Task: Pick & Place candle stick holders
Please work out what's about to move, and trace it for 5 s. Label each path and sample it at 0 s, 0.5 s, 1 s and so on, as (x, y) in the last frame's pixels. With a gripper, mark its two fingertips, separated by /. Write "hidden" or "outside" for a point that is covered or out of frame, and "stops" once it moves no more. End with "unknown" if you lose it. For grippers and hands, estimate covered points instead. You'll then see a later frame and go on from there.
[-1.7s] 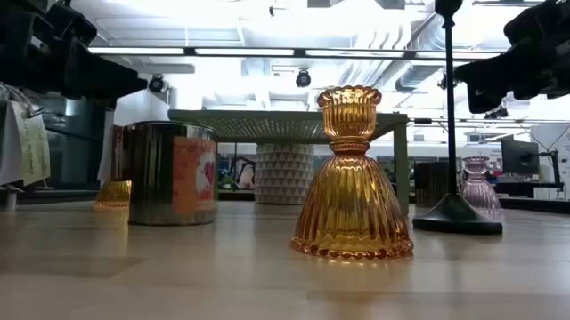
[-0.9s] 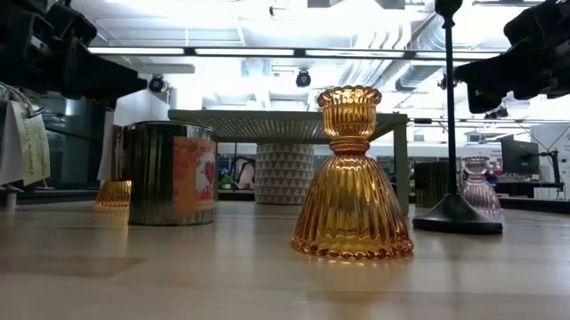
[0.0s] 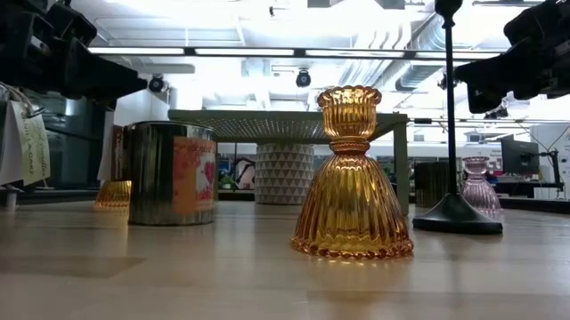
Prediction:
robot's right gripper: (458, 72)/(458, 72) (458, 72)/(458, 72) (458, 72)/(458, 72) (458, 72)/(458, 72) (457, 68)/(457, 68) (456, 46)/(456, 46) (433, 40)/(433, 40) (415, 61)/(415, 61) (434, 104)/(441, 107) (420, 122)/(452, 125) (438, 140)/(441, 136)

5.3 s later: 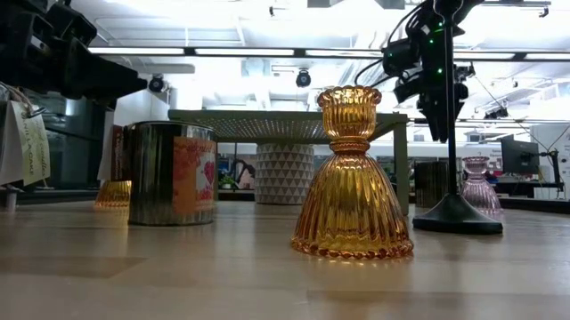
robot's right gripper: (441, 141)/(433, 140) (439, 148)/(425, 148) (436, 157)/(427, 154) (429, 157)/(427, 157) (427, 157)/(430, 158) (428, 169)/(431, 169) (428, 176)/(432, 173) (428, 163)/(431, 158) (436, 173)/(440, 167) (433, 176)/(437, 175) (427, 184)/(435, 183)

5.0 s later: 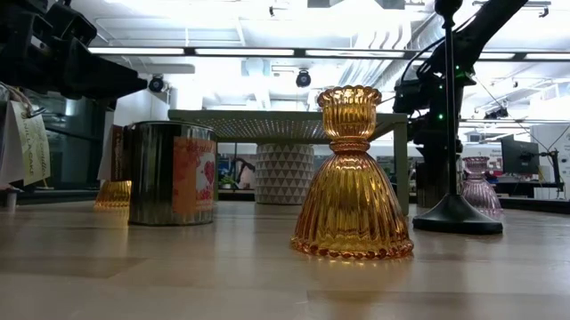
dark smoky glass candle cup: (436, 185) (436, 185) (439, 181) (436, 147) (414, 101) (375, 83) (350, 90) (350, 100) (349, 104) stops
robot's right gripper: (427, 184)/(435, 183) (426, 183)/(435, 183) (427, 181)/(445, 181) (426, 145)/(451, 147) (394, 95)/(423, 104) (356, 79)/(385, 91) (331, 91)/(361, 102) (338, 101)/(369, 107) (334, 106)/(364, 112) stops

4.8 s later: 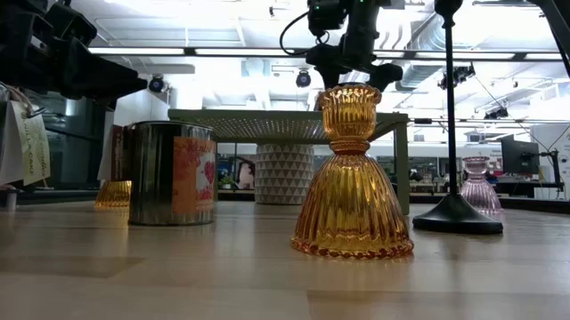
robot's right gripper: (333, 105)/(366, 113) (332, 98)/(365, 108) (332, 84)/(364, 97) (353, 57)/(380, 74) (392, 27)/(409, 46) (439, 15)/(449, 41) (487, 35)/(483, 59) (495, 51)/(486, 84) (510, 31)/(481, 75) (465, 3)/(438, 46) (460, 23)/(433, 62)

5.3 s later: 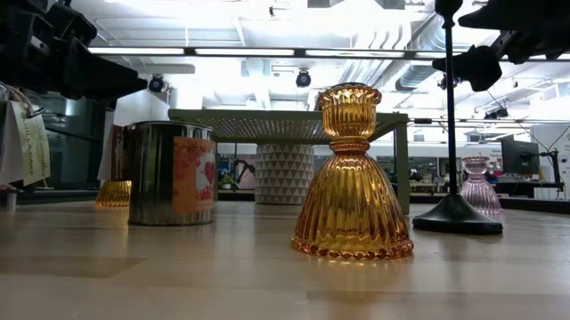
robot's left gripper: (145, 86)/(137, 78) (145, 85)/(137, 78) (145, 85)/(137, 78) (145, 85)/(137, 78) (145, 85)/(137, 78) (145, 85)/(137, 78) (145, 85)/(137, 78) (143, 63)/(133, 51) (143, 49)/(132, 32) (154, 60)/(144, 37) (146, 74)/(141, 45)
robot's right gripper: (460, 24)/(433, 62) (451, 30)/(430, 66) stops

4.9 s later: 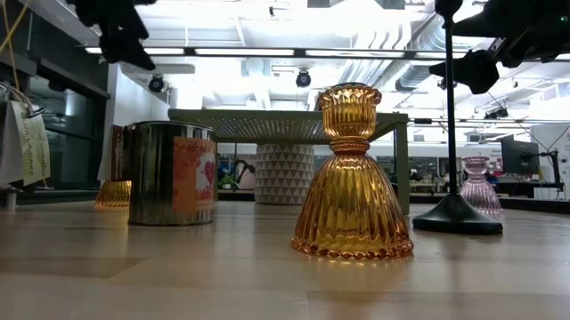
silver candle tin with green label and paper tags: (2, 151) (2, 151) (2, 151) (2, 151) (2, 151) (2, 151) (4, 153) (11, 157) (20, 159) (28, 159) (39, 160)
robot's left gripper: (152, 69)/(146, 40) (134, 74)/(139, 44) (91, 99)/(105, 79) (65, 97)/(43, 51) outside outside outside (33, 124)/outside (39, 142)/outside (70, 143)/outside (68, 155)/outside

